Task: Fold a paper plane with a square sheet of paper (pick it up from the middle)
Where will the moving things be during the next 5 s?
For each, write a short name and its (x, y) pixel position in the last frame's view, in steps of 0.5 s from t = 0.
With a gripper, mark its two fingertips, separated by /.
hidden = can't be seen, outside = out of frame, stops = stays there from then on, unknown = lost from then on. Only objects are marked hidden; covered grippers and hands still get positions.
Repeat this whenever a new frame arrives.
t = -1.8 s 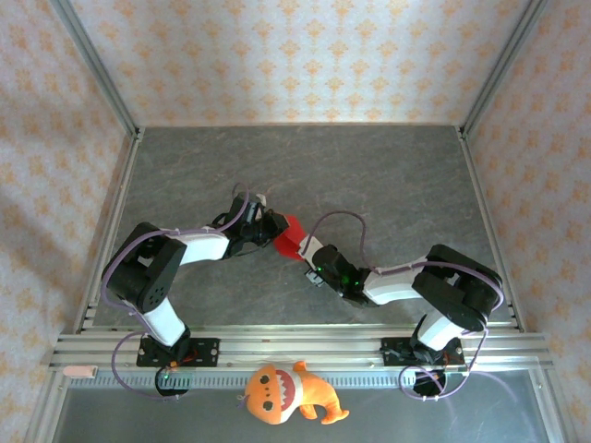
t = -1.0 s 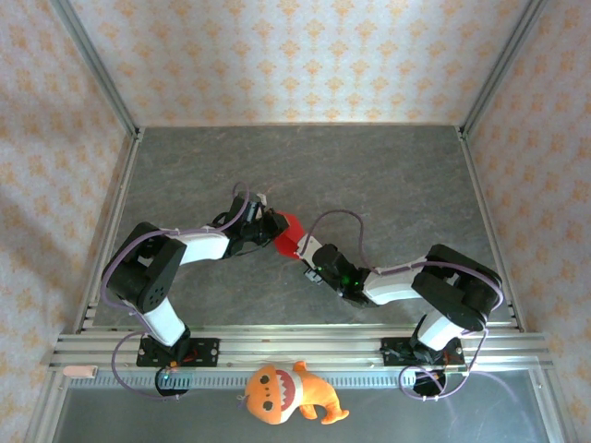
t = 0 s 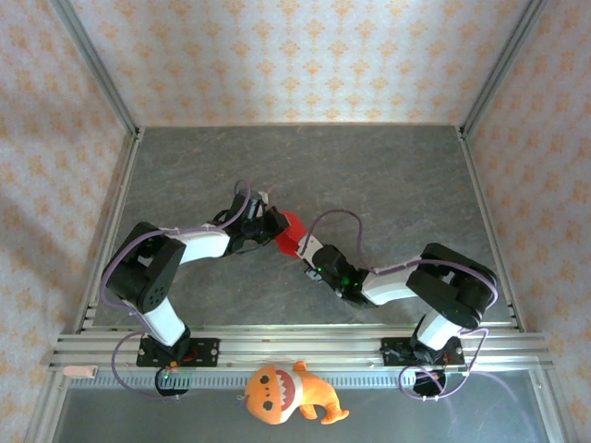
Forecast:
red folded paper: (290, 234) (290, 233) (290, 233) (288, 236) (286, 239) (284, 242) (283, 244) (282, 242) stops
robot's left gripper: (288, 224)/(289, 224) (289, 223)/(290, 223) (290, 223)/(290, 223) (275, 227)/(288, 217) (261, 225)/(275, 214) (266, 227)/(280, 216) (273, 229)/(285, 219) (278, 228)/(278, 227) stops
robot's right gripper: (309, 251)/(313, 247) (309, 250)/(311, 248) (309, 250)/(310, 250) (305, 253)/(305, 253) (299, 249)/(299, 249) (297, 254)/(297, 254) (294, 257)/(295, 256) (295, 258)/(299, 254) (296, 261)/(303, 252) stops

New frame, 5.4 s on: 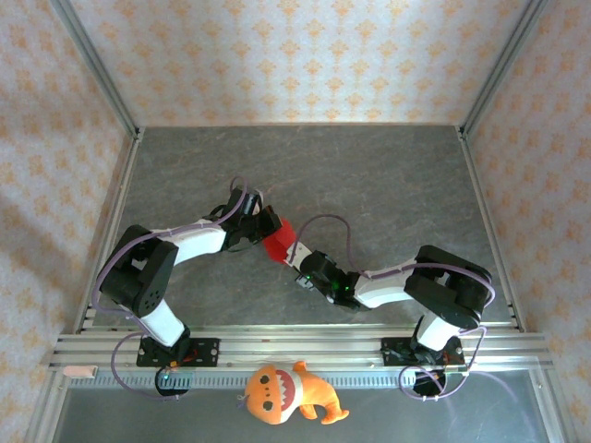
robot's left gripper: (280, 224)/(280, 224) (280, 224)/(280, 224) (280, 225)/(280, 224) (261, 221)/(277, 211) (255, 229)/(270, 218) (262, 230)/(267, 226) (279, 233)/(279, 233) (286, 244)/(286, 243) (284, 240)/(284, 240) (284, 245)/(285, 245) (286, 245)/(286, 245)
robot's right gripper: (299, 259)/(302, 255) (298, 259)/(302, 255) (299, 257)/(299, 257) (295, 264)/(295, 263) stops

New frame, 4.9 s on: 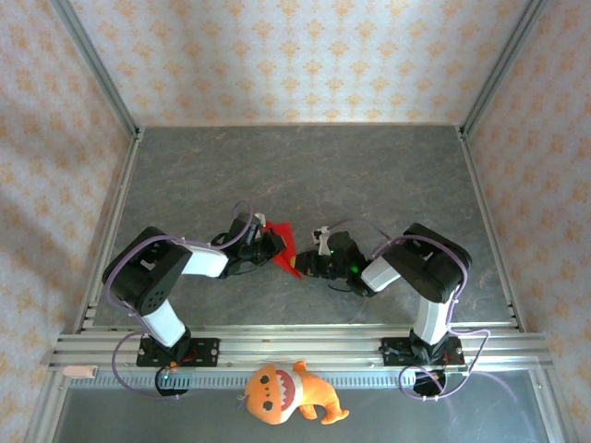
robot's right gripper: (292, 263)/(292, 263) (292, 263)/(292, 263) (291, 263)/(293, 264) (295, 269)/(295, 269) (296, 271)/(297, 271) (297, 272)/(299, 272) (298, 274)/(300, 274) (303, 275)/(304, 275) (306, 277)/(307, 277) (308, 276)/(310, 276) (291, 265)/(292, 265)

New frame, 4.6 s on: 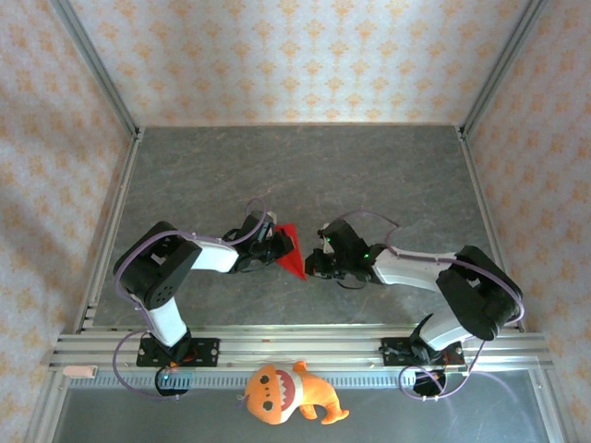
red folded paper: (285, 248) (286, 249) (286, 249) (287, 249) (287, 249) (287, 250) (290, 255) (290, 256) stops
robot's right gripper: (305, 269)/(306, 269) (291, 267)/(292, 267) (297, 273)/(297, 273) (308, 284)/(309, 284) (295, 264)/(295, 265) (294, 266)/(295, 266) (299, 272)/(299, 272) (293, 263)/(293, 263) (297, 267)/(297, 267) stops

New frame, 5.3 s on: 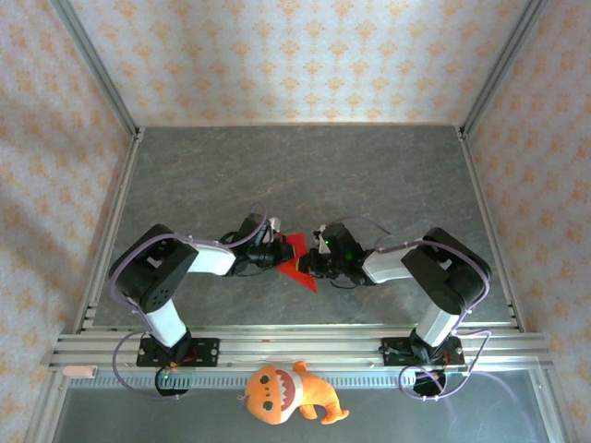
robot's left gripper: (294, 254)/(294, 254) (287, 242)/(287, 242) (280, 231)/(280, 231) (273, 226)/(273, 226) (295, 246)/(296, 246) stops
robot's right gripper: (298, 268)/(298, 268) (298, 268)/(298, 268) (298, 269)/(298, 269) (298, 269)/(298, 269) (299, 270)/(299, 270) (297, 265)/(297, 265) (312, 284)/(312, 285) (295, 271)/(296, 271) (316, 294)/(317, 294) (310, 280)/(318, 285) (312, 284)/(321, 289)

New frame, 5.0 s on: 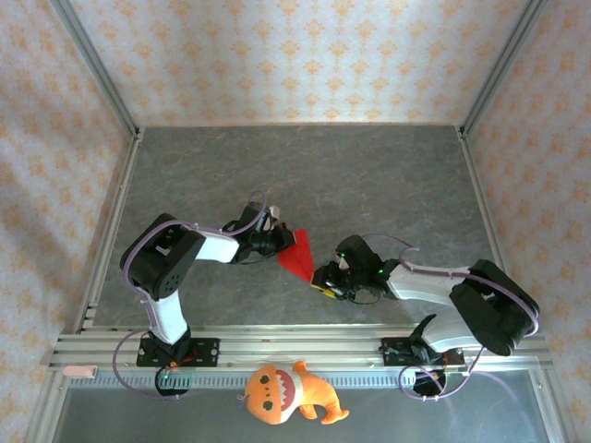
red folded paper: (295, 255) (295, 255) (295, 255) (309, 235) (325, 212) (326, 220) (319, 242) (319, 243) (319, 244) (321, 255) (323, 258)
robot's left gripper: (294, 241)/(294, 241) (294, 242)/(294, 242) (294, 241)/(294, 241) (294, 242)/(294, 242) (282, 217)/(287, 214) (248, 220)/(253, 215) (240, 223)/(246, 217) (263, 229)/(266, 226) (284, 235)/(285, 234) (304, 232)/(304, 231) (317, 242)/(317, 242)
robot's right gripper: (312, 284)/(321, 290) (310, 285)/(319, 290) (306, 277)/(314, 282) (311, 276)/(311, 276) (330, 244)/(330, 244) (345, 246)/(346, 246) (304, 268)/(316, 261) (328, 253)/(330, 253) (319, 260)/(319, 260) (323, 256)/(326, 261) (344, 244)/(347, 249)

